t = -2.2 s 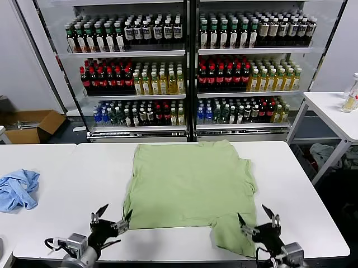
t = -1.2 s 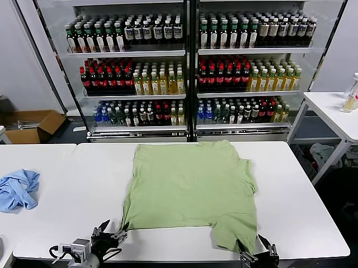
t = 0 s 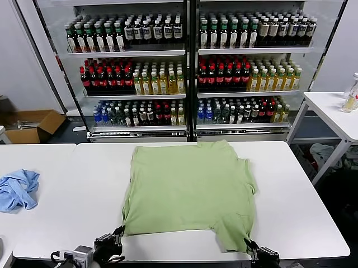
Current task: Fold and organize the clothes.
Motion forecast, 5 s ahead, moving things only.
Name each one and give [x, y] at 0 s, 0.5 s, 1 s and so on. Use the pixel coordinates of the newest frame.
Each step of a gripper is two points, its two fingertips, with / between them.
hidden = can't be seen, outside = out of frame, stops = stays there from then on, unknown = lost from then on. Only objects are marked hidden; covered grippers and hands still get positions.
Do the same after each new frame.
green shirt: [190, 192] [187, 197] [185, 198] [186, 188] [184, 184] [184, 183] [183, 183] [183, 183] [183, 183] [183, 183] [182, 186]
robot's left gripper: [122, 226]/[123, 227] [115, 230]/[116, 230] [109, 226]/[110, 226] [115, 201]/[116, 201] [118, 190]/[120, 190] [122, 186]/[123, 186] [115, 190]/[122, 191] [108, 193]/[127, 196] [109, 202]/[129, 204] [113, 205]/[125, 206] [119, 206]/[120, 206]
robot's right gripper: [246, 241]/[245, 241] [245, 243]/[243, 243] [245, 229]/[244, 229] [242, 195]/[241, 196] [235, 184]/[234, 184] [233, 183]/[232, 184] [239, 185]/[231, 187] [253, 193]/[232, 196] [252, 201]/[232, 204] [246, 203]/[237, 204] [244, 204]/[243, 204]

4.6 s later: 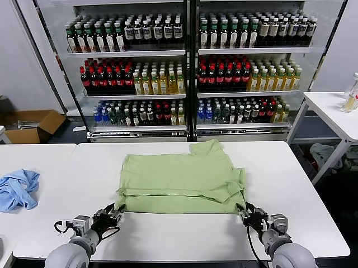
green shirt: [183, 183] [182, 187] [181, 192] [179, 203] [178, 207] stops
robot's left gripper: [114, 205]/[124, 206] [118, 207]/[119, 207] [110, 215]/[111, 215] [105, 228]/[107, 228] [98, 222]/[110, 224] [99, 196]/[121, 200] [102, 178]/[122, 181] [108, 169]/[126, 172] [108, 170]/[125, 172] [110, 171]/[125, 173] [121, 175]/[126, 176]
robot's right gripper: [245, 203]/[239, 204] [244, 205]/[243, 205] [247, 216]/[245, 217] [246, 229]/[245, 230] [253, 219]/[241, 221] [252, 182]/[230, 186] [237, 154]/[218, 156] [233, 150]/[215, 151] [225, 154]/[208, 154] [221, 156]/[207, 156] [215, 157]/[212, 157]

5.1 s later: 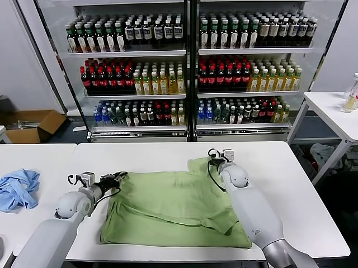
green shirt: [178, 207] [178, 207] [177, 207] [176, 212] [176, 217] stops
robot's left gripper: [123, 175]/[126, 175] [122, 169]/[123, 169] [119, 169]/[120, 169] [116, 178]/[117, 178] [116, 189]/[117, 189] [115, 196]/[116, 196] [115, 200]/[119, 201] [103, 191]/[120, 193] [99, 206]/[121, 203] [100, 213]/[122, 208] [111, 214]/[122, 212]
robot's right gripper: [214, 157]/[213, 157] [216, 154]/[214, 154] [224, 153]/[223, 153] [229, 167]/[228, 167] [234, 183]/[233, 183] [233, 198]/[232, 198] [236, 201]/[234, 201] [251, 193]/[235, 196] [262, 190]/[238, 193] stops

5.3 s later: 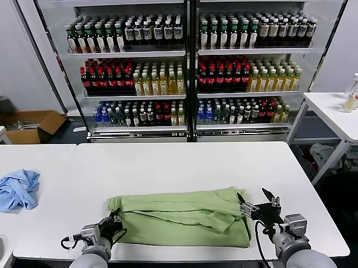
green shirt: [177, 219] [156, 218] [130, 215] [140, 214] [150, 215] stops
robot's left gripper: [116, 213]/[119, 212] [92, 204]/[93, 204] [60, 189]/[62, 189] [121, 193]/[123, 193] [153, 195]/[154, 195] [170, 194]/[175, 192] [151, 187]/[167, 185] [108, 198]/[130, 196] [108, 207]/[129, 206] [114, 210]/[129, 209] [126, 211]/[128, 211]

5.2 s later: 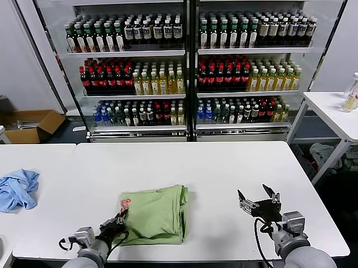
green shirt: [150, 217] [99, 208] [65, 199] [126, 208] [153, 209] [163, 209] [163, 209] [163, 209] [162, 209] [171, 207] [182, 204]
robot's left gripper: [124, 210]/[126, 210] [73, 188]/[74, 187] [60, 171]/[61, 170] [143, 187]/[144, 187] [172, 178]/[177, 177] [146, 173]/[164, 172] [98, 175]/[122, 174] [91, 180]/[116, 179] [88, 184]/[113, 182] [89, 182]/[114, 181] [93, 176]/[118, 177]
robot's right gripper: [263, 185]/[238, 190] [264, 186]/[239, 190] [268, 187]/[243, 191] [269, 187]/[245, 191] [269, 185]/[245, 189] [257, 183]/[233, 187] [217, 198]/[196, 202] [209, 204]/[189, 208] [195, 206]/[187, 208] [202, 196]/[201, 196] [228, 184]/[226, 185]

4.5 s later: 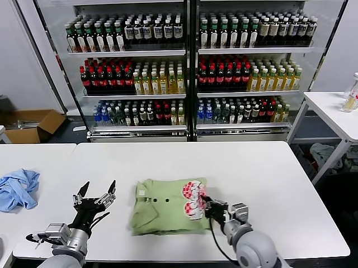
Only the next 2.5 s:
green shirt: [171, 207] [182, 204] [193, 202] [200, 201] stops
robot's left gripper: [89, 182]/[114, 181] [93, 176]/[118, 177] [94, 171]/[119, 173] [99, 163]/[123, 166] [102, 157]/[125, 160] [104, 158]/[126, 161]
robot's right gripper: [202, 196]/[201, 196] [228, 184]/[226, 185] [254, 167]/[238, 170] [273, 152]/[250, 156] [278, 146]/[255, 151] [279, 146]/[256, 151]

